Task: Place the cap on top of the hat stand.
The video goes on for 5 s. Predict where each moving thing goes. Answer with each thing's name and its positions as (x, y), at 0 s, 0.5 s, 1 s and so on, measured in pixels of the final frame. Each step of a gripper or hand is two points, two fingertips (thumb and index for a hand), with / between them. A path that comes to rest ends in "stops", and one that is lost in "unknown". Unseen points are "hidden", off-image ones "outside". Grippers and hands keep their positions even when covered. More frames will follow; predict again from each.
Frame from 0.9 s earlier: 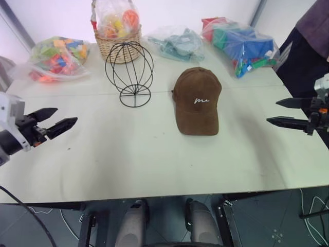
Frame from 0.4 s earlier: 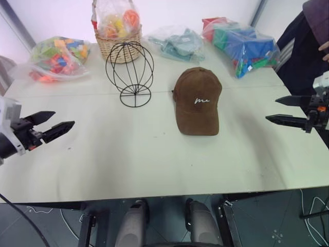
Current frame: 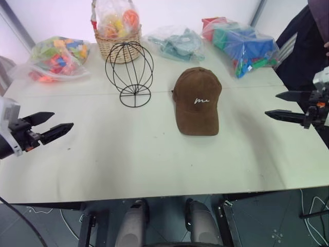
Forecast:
brown baseball cap: (197, 101) (197, 101) (197, 101) (197, 101) (197, 101) (197, 101) (189, 101) (184, 99) (154, 60) (124, 22) (113, 42)
left gripper: (55, 113)/(74, 123) (52, 111)/(71, 121) (64, 103)/(75, 120) (84, 102)/(92, 120) (85, 109)/(94, 125) (81, 114)/(92, 130) (81, 115)/(92, 132) (82, 124)/(93, 142) (69, 115)/(80, 133) (56, 106)/(68, 124) (39, 99)/(57, 114)
right gripper: (275, 96)/(264, 112) (273, 96)/(263, 113) (264, 113)/(256, 136) (221, 117)/(212, 146) (201, 129)/(199, 153) (197, 121)/(196, 140) (197, 118)/(194, 133) (193, 120)/(193, 123) (162, 83)/(162, 87) (131, 46)/(131, 51) (120, 63)/(120, 67)
hand on the left: outside outside outside outside outside outside outside (274, 28)/(269, 31) (272, 26)/(267, 30) (269, 23)/(265, 29) (220, 16)/(214, 18)
hand on the right: (324, 46)/(326, 55) outside outside (321, 43)/(324, 49) (320, 48)/(322, 54) (318, 52)/(321, 58) (298, 43)/(301, 48) outside outside outside outside

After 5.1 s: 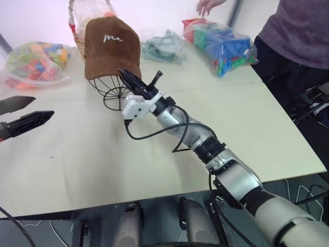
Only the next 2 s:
brown baseball cap: (112, 48) (101, 60) (106, 70) (107, 78) (107, 78)
right gripper: (119, 69)/(119, 73) (102, 86)/(102, 90) (106, 97)/(107, 100) (107, 103)/(107, 110) (107, 100)/(105, 121)
hand on the left: (208, 14)/(202, 15) (212, 24)/(200, 21) outside outside outside
hand on the right: outside (275, 22)/(272, 30) (306, 73)/(304, 81) outside outside

